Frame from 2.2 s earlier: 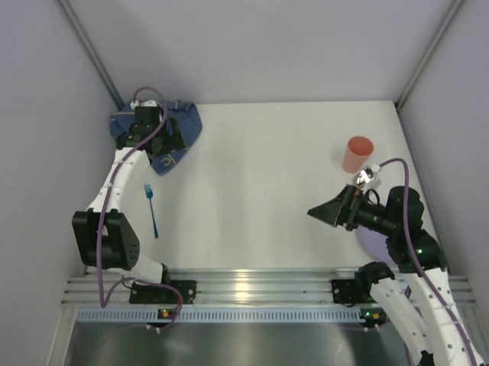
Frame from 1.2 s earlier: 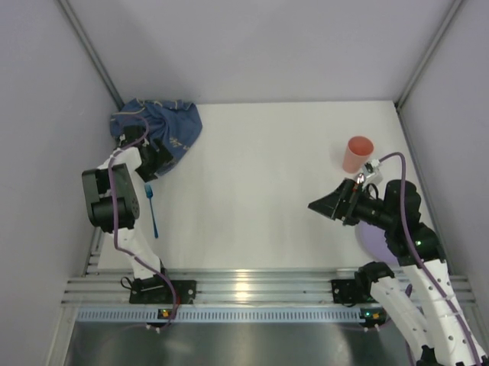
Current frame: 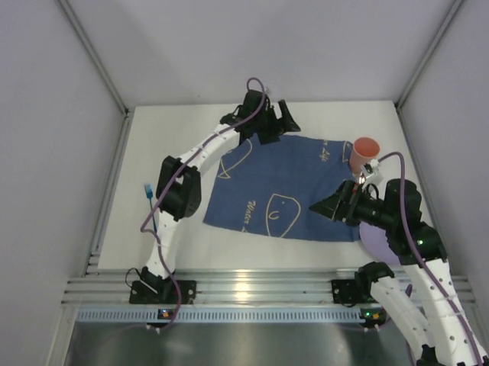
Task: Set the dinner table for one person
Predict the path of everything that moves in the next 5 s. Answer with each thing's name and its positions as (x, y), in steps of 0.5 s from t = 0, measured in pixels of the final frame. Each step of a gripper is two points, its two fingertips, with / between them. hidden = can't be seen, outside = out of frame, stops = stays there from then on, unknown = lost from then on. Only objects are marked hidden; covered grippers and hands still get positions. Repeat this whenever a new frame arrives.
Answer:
blue cloth placemat: (281, 188) (283, 190) (276, 190) (266, 190) stops
salmon pink cup: (364, 156) (367, 156) hidden (367, 156) (365, 156) (342, 146) (322, 140) (322, 145) stops
blue fork: (152, 210) hidden hidden hidden (152, 210) (152, 210) (152, 210) (152, 210) (152, 209) (155, 202) (185, 185)
robot's left gripper: (279, 138)/(299, 128) (243, 168)/(265, 161) (214, 172)/(233, 160) (210, 177)/(229, 165) (188, 169)/(211, 157) (141, 201)/(164, 186) (141, 219)/(162, 204) (130, 221)/(150, 207) (141, 216)/(153, 207) (150, 206)/(150, 206) (194, 156)/(194, 156)
robot's right gripper: (310, 206)/(325, 210) (306, 206)/(323, 212) (337, 132)/(365, 142) (342, 145)/(368, 152) (350, 150)/(355, 151) (331, 136)/(331, 136) (309, 143)/(309, 143) (297, 135)/(323, 135) (317, 137)/(348, 140) (326, 170)/(356, 173) (340, 198)/(369, 205)

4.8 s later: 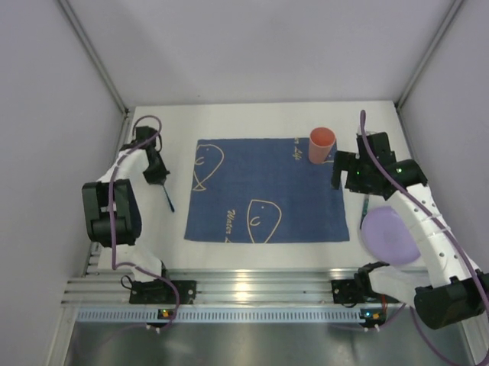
blue fork: (164, 187) (214, 181) stops
green-handled spoon: (366, 200) (366, 200) (366, 200) (361, 197) (370, 190) (342, 182) (314, 187) (299, 182) stops
robot's left gripper: (163, 183)/(163, 183) (215, 178)/(215, 178) (208, 181)/(224, 181) (203, 173)/(221, 171) (198, 177)/(216, 176) (190, 166)/(215, 158) (183, 179)/(205, 166) (175, 182)/(199, 171) (175, 180)/(199, 171) (183, 181)/(206, 172) (184, 192)/(207, 183)
robot's right gripper: (334, 185)/(363, 189) (348, 198)/(376, 208) (353, 191)/(380, 202) (351, 196)/(370, 204) (367, 197)/(368, 197) (340, 166)/(341, 166) (312, 188)/(313, 188) (299, 183)/(300, 183) (293, 180)/(303, 181) (347, 178)/(364, 185) (360, 210)/(372, 218)

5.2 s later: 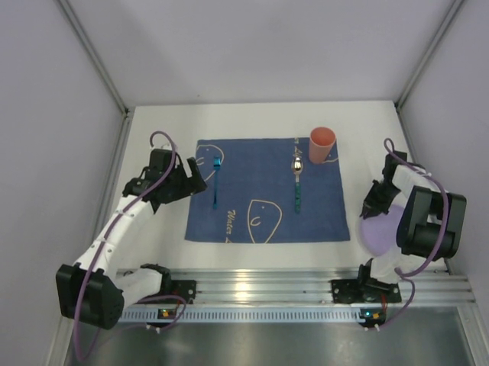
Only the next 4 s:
purple plate: (390, 231) (389, 198) (306, 148) (261, 161) (260, 182) stops
robot's left gripper: (183, 194)/(206, 186) (184, 197)/(207, 188) (179, 185)/(203, 177) (152, 188)/(178, 177) (145, 190)/(172, 178) (147, 164)/(175, 153) (163, 186)/(188, 185) (161, 181)/(183, 179) (161, 181)/(185, 179)
robot's right gripper: (363, 217)/(363, 217) (375, 179)/(375, 179) (289, 118)/(289, 118) (241, 167)/(241, 167) (234, 195)/(239, 193) (230, 157)/(257, 147) (314, 188)/(340, 187) (306, 201)/(331, 202) (304, 195)/(330, 195)

